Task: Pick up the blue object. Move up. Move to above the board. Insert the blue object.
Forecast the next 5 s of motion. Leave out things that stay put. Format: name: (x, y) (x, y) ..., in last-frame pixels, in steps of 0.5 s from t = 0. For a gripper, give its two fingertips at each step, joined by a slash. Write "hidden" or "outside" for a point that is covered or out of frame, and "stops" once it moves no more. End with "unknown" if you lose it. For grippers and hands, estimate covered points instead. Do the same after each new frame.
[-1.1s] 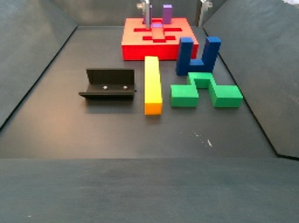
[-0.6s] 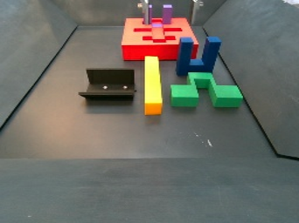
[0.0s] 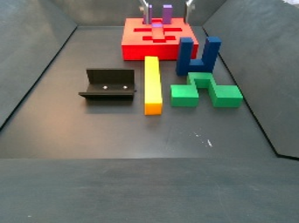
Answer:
blue U-shaped block: (198, 57) (198, 57) (198, 57) (198, 57) (198, 57) (198, 56) (196, 55) (195, 55) (198, 56) (201, 45) hidden
gripper: (148, 23)/(183, 23) (157, 32)/(190, 32) (162, 35)/(194, 34) (166, 41)/(197, 39) (168, 48)/(199, 46) (169, 51)/(199, 48) (174, 49)/(188, 48) (172, 47)/(186, 46) (176, 51)/(189, 50) (179, 35)/(193, 34) outside

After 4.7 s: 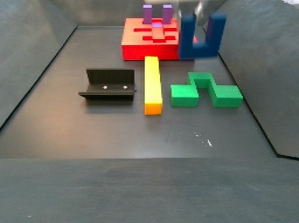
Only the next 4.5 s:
blue U-shaped block: (202, 38) hidden hidden hidden hidden (153, 7) (154, 19) (158, 21) (160, 22) (161, 23)
gripper: (178, 27)/(193, 26) outside outside outside outside outside (134, 8)/(146, 9) (138, 12)/(151, 12) (139, 12)/(152, 13) (141, 14)/(153, 14)

